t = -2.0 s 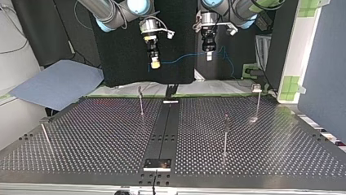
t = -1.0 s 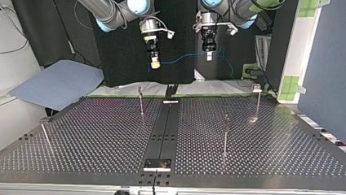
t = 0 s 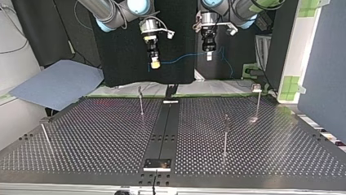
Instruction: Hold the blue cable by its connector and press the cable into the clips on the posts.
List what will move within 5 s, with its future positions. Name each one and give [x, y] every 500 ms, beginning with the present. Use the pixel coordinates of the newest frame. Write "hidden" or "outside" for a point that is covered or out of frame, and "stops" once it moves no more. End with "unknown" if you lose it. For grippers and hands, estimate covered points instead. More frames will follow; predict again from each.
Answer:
blue cable: [201, 54] [201, 54] [201, 54] [201, 54] [201, 54] [201, 54] [201, 54] [201, 53] [202, 51] [202, 52] [205, 62]
robot's left gripper: [209, 59] [209, 59] [209, 59] [209, 59] [209, 59] [209, 59] [210, 60] [209, 59] [213, 54] [212, 55] [215, 68]
robot's right gripper: [156, 64] [156, 64] [156, 64] [156, 64] [156, 64] [156, 64] [156, 64] [156, 64] [154, 65] [153, 62] [157, 71]

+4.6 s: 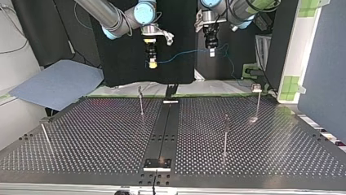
blue cable: [202, 52] [206, 65] [208, 74] [210, 78] [213, 82] [216, 89] [218, 98] [219, 103] [221, 106] [223, 111] [223, 112]
robot's left gripper: [212, 56] [216, 72] [220, 83] [224, 82] [227, 85] [230, 97] [235, 102] [235, 107] [236, 112] [240, 118] [241, 124]
robot's right gripper: [153, 63] [157, 73] [160, 80] [165, 88] [174, 94] [174, 98] [176, 105] [175, 114] [176, 116] [178, 119] [178, 119]

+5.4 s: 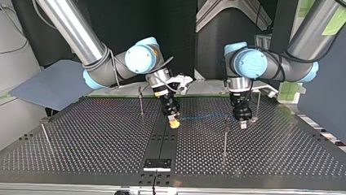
blue cable: [223, 113] [223, 114] [222, 122] [223, 123] [222, 123] [223, 123] [223, 122] [224, 119] stops
robot's left gripper: [244, 127] [250, 134] [246, 143] [250, 144] [250, 143] [254, 136] [250, 125] [243, 108] [236, 105] [230, 104] [228, 104]
robot's right gripper: [176, 120] [175, 123] [170, 127] [165, 130] [164, 131] [165, 130] [166, 129] stops

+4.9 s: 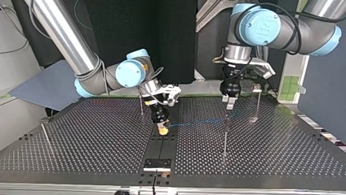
robot's left gripper: [228, 104] [232, 105] [233, 105] [234, 105] [223, 111] [208, 118] [215, 125] [215, 132] [215, 134] [213, 132] [210, 130]

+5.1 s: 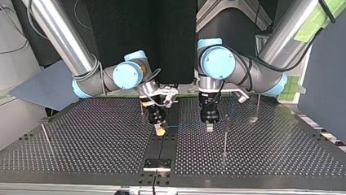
blue cable: [222, 119] [221, 120] [217, 117] [215, 113] [212, 109] [210, 105] [208, 102] [207, 100] [207, 100] [206, 101] [205, 103]
robot's left gripper: [210, 130] [208, 131] [194, 118] [188, 107] [183, 100] [175, 91] [168, 83] [164, 80] [155, 83] [158, 81] [152, 80]
robot's right gripper: [162, 128] [161, 126] [155, 116] [146, 107] [141, 96] [135, 88] [130, 80] [126, 76] [124, 80] stops

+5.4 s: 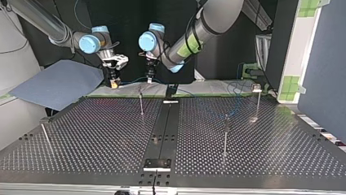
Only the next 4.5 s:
blue cable: [204, 106] [203, 107] [203, 108] [203, 110] [203, 111] [203, 114] stops
robot's left gripper: [149, 82] [147, 86] [146, 86] [148, 90] [148, 93] [151, 98] [151, 105] [153, 105] [154, 101] [155, 97]
robot's right gripper: [117, 83] [112, 88] [111, 89] [112, 91] [112, 93] [111, 94] [110, 97] stops

